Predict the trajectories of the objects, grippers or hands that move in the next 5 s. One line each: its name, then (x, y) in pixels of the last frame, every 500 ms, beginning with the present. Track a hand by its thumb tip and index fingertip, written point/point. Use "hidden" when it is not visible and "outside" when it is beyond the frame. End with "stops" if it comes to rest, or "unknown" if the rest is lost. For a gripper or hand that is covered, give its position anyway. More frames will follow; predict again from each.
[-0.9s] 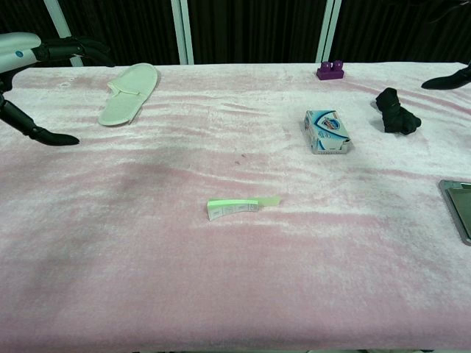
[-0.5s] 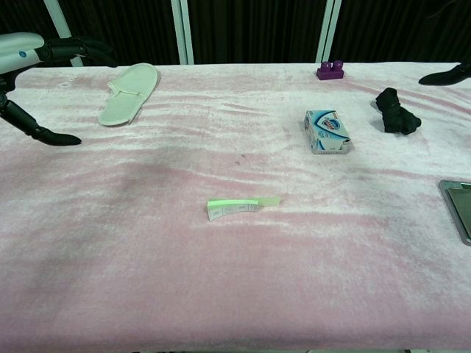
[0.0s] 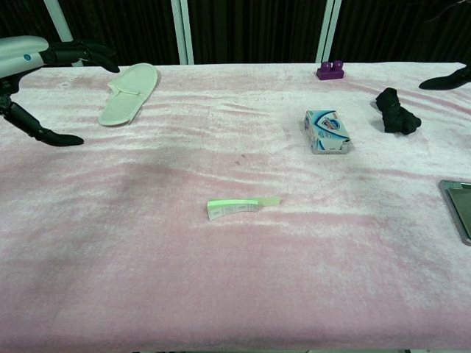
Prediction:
green sticky note pad: (232, 207) (232, 207) (232, 207) (232, 207) (232, 207) (232, 207) (233, 207) (233, 211) (237, 185) (234, 138) (241, 115)
pale green sticky note strip: (264, 201) (264, 201) (264, 201) (264, 201) (264, 201) (264, 201) (263, 201) (261, 210) (266, 186) (265, 140) (274, 116)
left robot hand: (83, 142)/(119, 71) (122, 195)/(158, 145) (209, 218)/(237, 175) (221, 215)/(238, 187) (221, 215)/(233, 196) (219, 214)/(228, 200) (218, 207)/(222, 201) (219, 206)/(222, 202) (223, 181)/(227, 176) (221, 134)/(224, 129) (228, 111)/(231, 105)
right robot hand: (419, 87)/(425, 21) (428, 82)/(432, 15) (429, 91)/(433, 25) (445, 94)/(431, 26) (453, 98)/(416, 19) (456, 102)/(414, 21) (456, 104)/(414, 24) (456, 107)/(414, 26) (448, 104)/(406, 21) (408, 105)/(365, 37) (349, 118)/(306, 67)

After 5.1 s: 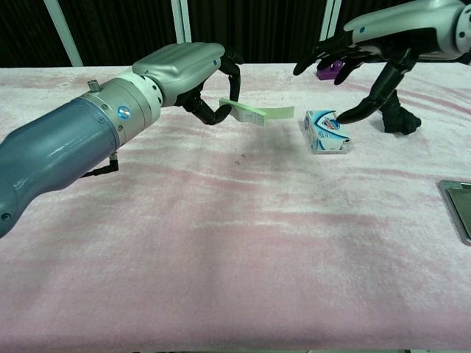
green sticky note pad: (243, 112) (245, 115) (246, 115) (248, 117) (251, 117) (235, 112) (209, 125) (204, 155) (205, 173) stops
pale green sticky note strip: (276, 113) (278, 116) (280, 117) (282, 119) (286, 119) (310, 112) (333, 127) (329, 167) (331, 189) stops
left robot hand: (230, 107)/(233, 102) (231, 110)/(235, 104) (233, 111)/(236, 106) (235, 113)/(239, 107) (236, 114)/(240, 108) (219, 110)/(223, 104) (194, 121)/(198, 116) (191, 151)/(194, 147) (190, 168)/(201, 140) (148, 144)/(170, 74) (92, 104)/(112, 23)
right robot hand: (337, 121)/(294, 74) (300, 129)/(274, 103) (289, 127)/(276, 111) (286, 121)/(282, 114) (288, 116)/(291, 114) (315, 109)/(318, 106) (339, 124)/(341, 121) (333, 163)/(331, 157) (346, 174)/(327, 146) (401, 134)/(372, 70) (456, 96)/(436, 18)

